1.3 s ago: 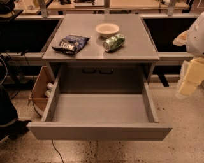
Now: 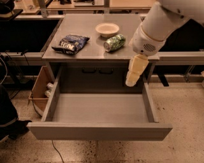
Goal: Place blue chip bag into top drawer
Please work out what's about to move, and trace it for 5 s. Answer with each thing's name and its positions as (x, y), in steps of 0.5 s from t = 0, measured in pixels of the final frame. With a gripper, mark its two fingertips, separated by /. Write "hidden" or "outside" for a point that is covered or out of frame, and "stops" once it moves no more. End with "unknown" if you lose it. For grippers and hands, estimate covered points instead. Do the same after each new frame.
blue chip bag: (71, 44) (71, 44) (71, 44) (71, 44) (71, 44) (71, 44) (71, 44) (71, 44) (69, 44) (66, 43) (72, 41)
robot gripper: (130, 84)/(130, 44) (119, 81)/(121, 43) (114, 80)/(117, 42) (100, 71)/(102, 32) (85, 60)/(91, 25) (72, 52)/(82, 22) (66, 53)/(76, 27) (62, 53)/(72, 30) (62, 52)/(68, 36) (64, 50)/(66, 41) (70, 46)/(73, 38)

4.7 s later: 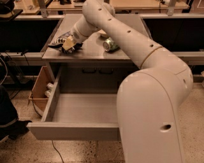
blue chip bag: (66, 42) (75, 40) (82, 43) (86, 49) (89, 54) (88, 66) (88, 89) (88, 100) (86, 101) (86, 98) (85, 97)
robot gripper: (64, 49)/(67, 41) (73, 45)/(76, 37) (81, 48)/(83, 40) (86, 54)/(88, 46) (89, 60)/(90, 51) (88, 71)/(89, 63) (89, 96)/(90, 88) (88, 106)/(89, 98) (86, 107)/(88, 100) (86, 104)/(87, 97) (85, 103)/(87, 95)

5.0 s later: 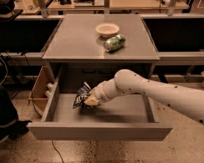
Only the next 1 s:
blue chip bag: (85, 97) (84, 98) (82, 101)
robot gripper: (85, 103)/(87, 95) (84, 108)/(91, 88) (90, 110)/(100, 81)

